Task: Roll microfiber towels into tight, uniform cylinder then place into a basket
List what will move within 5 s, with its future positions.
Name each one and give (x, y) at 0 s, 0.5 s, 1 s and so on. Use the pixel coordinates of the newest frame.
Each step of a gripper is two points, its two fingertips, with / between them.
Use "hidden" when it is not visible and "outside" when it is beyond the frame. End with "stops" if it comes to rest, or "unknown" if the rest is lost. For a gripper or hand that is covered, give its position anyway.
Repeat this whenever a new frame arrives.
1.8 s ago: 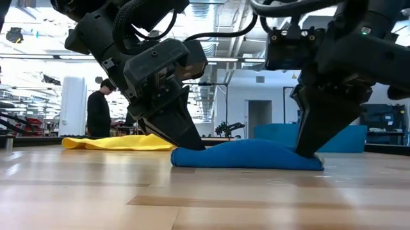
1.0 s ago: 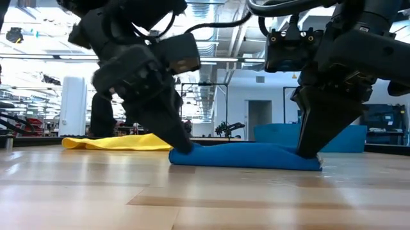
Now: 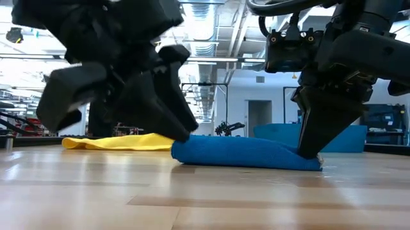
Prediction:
robot's left gripper: (195, 128)/(187, 138) (196, 143)/(189, 153) (194, 136)/(184, 149) (202, 148)/(194, 163) (192, 168)/(192, 169) (182, 171)/(182, 169) (180, 167)/(180, 164) (176, 167)/(177, 163) (176, 167)/(177, 163) (177, 168)/(177, 163) (177, 169)/(175, 161)
robot's right gripper: (306, 166)/(306, 165) (306, 165)/(305, 165) (308, 166)/(307, 166) (308, 166)/(307, 166) (311, 168)/(308, 167) (322, 121)/(314, 122) (299, 99)/(292, 97) (285, 120)/(272, 115) (283, 153)/(275, 147) (287, 164)/(285, 164) (282, 159)/(282, 160)

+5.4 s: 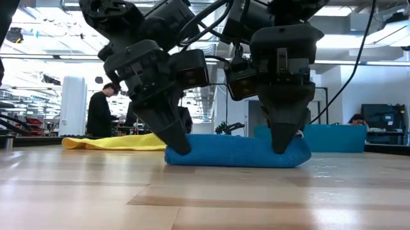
blue microfiber towel: (238, 151) (229, 151) (227, 150) (231, 149) (232, 148) (232, 149) (234, 149) (237, 150) (236, 152) (235, 152) (233, 151)
robot's left gripper: (183, 162)/(179, 158) (167, 160)/(161, 161) (170, 157)/(161, 161) (164, 153)/(153, 161) (176, 107)/(163, 114) (197, 128)/(188, 140) (199, 130)/(192, 140) (182, 146)/(179, 144) (166, 152)/(164, 151) (170, 155)/(164, 153) (150, 158)/(134, 161)
robot's right gripper: (278, 157)/(278, 159) (267, 155)/(267, 156) (267, 155)/(268, 156) (270, 154)/(270, 155) (267, 151)/(268, 153) (269, 151)/(269, 152) (270, 151)/(271, 152) (293, 138)/(293, 141) (286, 159)/(287, 161) (285, 164)/(286, 167) (282, 165)/(283, 168)

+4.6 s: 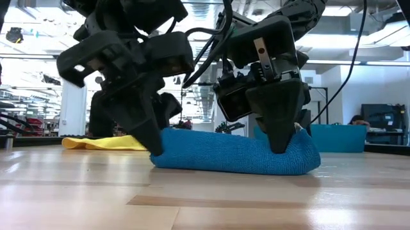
robot's left gripper: (170, 156)/(160, 154) (145, 146)/(129, 149) (174, 118)/(151, 124) (188, 140)/(176, 149) (176, 175)/(168, 180) (177, 172)/(174, 176) (179, 170)/(178, 172) stops
robot's right gripper: (285, 165)/(286, 167) (282, 165)/(283, 168) (281, 164)/(282, 167) (282, 164)/(283, 166) (281, 161)/(283, 167) (278, 144)/(278, 148) (277, 149)/(276, 152) (288, 135)/(285, 141) (279, 82)/(274, 86) (247, 138)/(242, 134) (225, 143)/(223, 140)

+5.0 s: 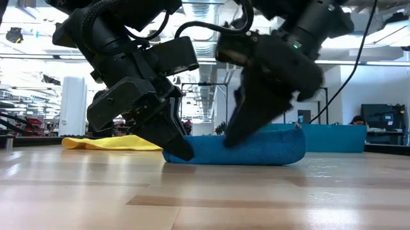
blue microfiber towel: (234, 148) (234, 147) (239, 147) (251, 146) (275, 102) (280, 71) (292, 89) (303, 107) (304, 120) (303, 130) (305, 134)
robot's left gripper: (180, 169)/(178, 171) (181, 167)/(180, 170) (185, 164)/(182, 171) (169, 129)/(162, 135) (158, 97)/(150, 88) (154, 81)/(143, 68) (151, 83)/(139, 68) (153, 79)/(143, 63) (172, 74)/(167, 59) (178, 81)/(175, 66) (177, 81)/(172, 66)
robot's right gripper: (225, 143)/(223, 140) (236, 161)/(234, 160) (237, 162)/(237, 161) (255, 160)/(253, 160) (276, 110)/(274, 111) (280, 78)/(279, 78) (296, 93)/(295, 92) (308, 110)/(307, 110) (305, 125)/(304, 125) (297, 129)/(295, 129) (305, 143)/(303, 143)

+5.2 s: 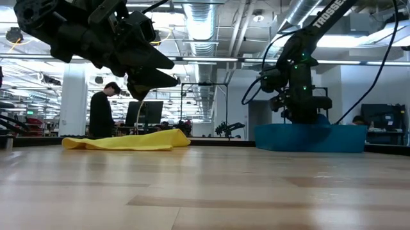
yellow microfiber towel: (127, 141) (127, 141) (127, 141) (127, 141) (127, 141) (135, 143) (150, 147) stops
robot's left gripper: (177, 81)/(172, 66) (179, 84)/(177, 70) (180, 89)/(180, 75) (158, 112)/(160, 106) (147, 135)/(153, 136) (165, 154)/(172, 156) (192, 153)/(195, 156) (166, 117)/(166, 126) (145, 100)/(142, 107) (188, 133)/(189, 145) (199, 148)/(201, 158)
robot's right gripper: (304, 141)/(302, 142) (306, 141)/(300, 142) (300, 118)/(296, 120) (279, 58)/(280, 66) (246, 19)/(251, 28) (239, 47)/(245, 53) (241, 50)/(248, 56) (246, 38)/(250, 48) (230, 57)/(230, 59) (229, 64)/(230, 65) (233, 66)/(234, 66)

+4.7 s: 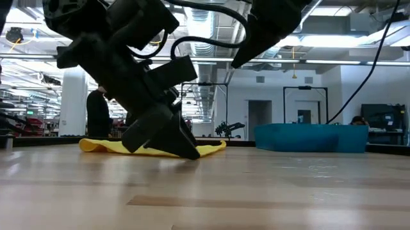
yellow microfiber towel: (152, 148) (152, 148) (150, 148) (142, 150) (128, 153) (124, 153) stops
robot's left gripper: (196, 146)/(197, 157) (195, 152)/(197, 160) (191, 161)/(191, 161) (149, 157)/(149, 157) (34, 170)/(34, 170) (6, 159)/(6, 159) (14, 157)/(14, 157) (15, 156)/(15, 156) (15, 156)/(15, 156) (16, 156)/(16, 156) (22, 153)/(22, 153)
robot's right gripper: (234, 66)/(234, 66) (234, 67)/(235, 67) (242, 72)/(242, 71) (253, 77)/(252, 76) (259, 80)/(256, 79) (250, 73)/(246, 73) (252, 81)/(241, 80) (241, 117)/(232, 112) (237, 140)/(228, 133) (240, 160)/(232, 152) (242, 159)/(241, 158)

